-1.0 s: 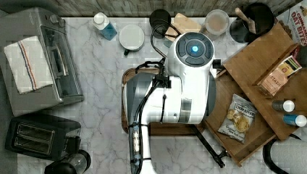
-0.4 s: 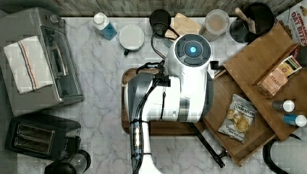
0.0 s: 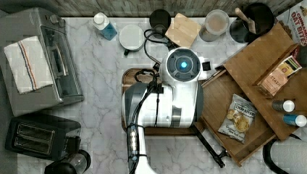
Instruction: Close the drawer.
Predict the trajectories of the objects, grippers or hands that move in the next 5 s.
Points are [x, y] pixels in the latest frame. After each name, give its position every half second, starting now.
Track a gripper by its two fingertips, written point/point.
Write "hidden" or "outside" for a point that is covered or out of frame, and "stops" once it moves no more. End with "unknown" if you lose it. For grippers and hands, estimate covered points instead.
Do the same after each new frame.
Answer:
wooden drawer with black handle: [231, 115] [231, 115] [231, 115] [231, 115] [231, 115] [231, 115] [231, 115] [234, 112] [237, 110] [248, 101] [260, 91]
bag of potato chips: [238, 118] [238, 118] [238, 118] [238, 118] [238, 118] [238, 118] [238, 118] [241, 116] [243, 115] [253, 106] hidden
gripper: [171, 81]/[167, 79] [163, 91]/[159, 91] [163, 105]/[159, 105] [164, 120]/[160, 121] [175, 128]/[171, 129] [194, 137]/[190, 138] [199, 137]/[196, 139] [202, 133]/[199, 135] [204, 131]/[201, 133] [217, 124]/[214, 126] [234, 109]/[231, 111]

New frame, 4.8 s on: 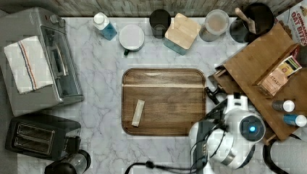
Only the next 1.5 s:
wooden drawer with black handle: [256, 94] [263, 87] stops
gripper: [226, 115]/[223, 117] [237, 105]/[234, 108] stops

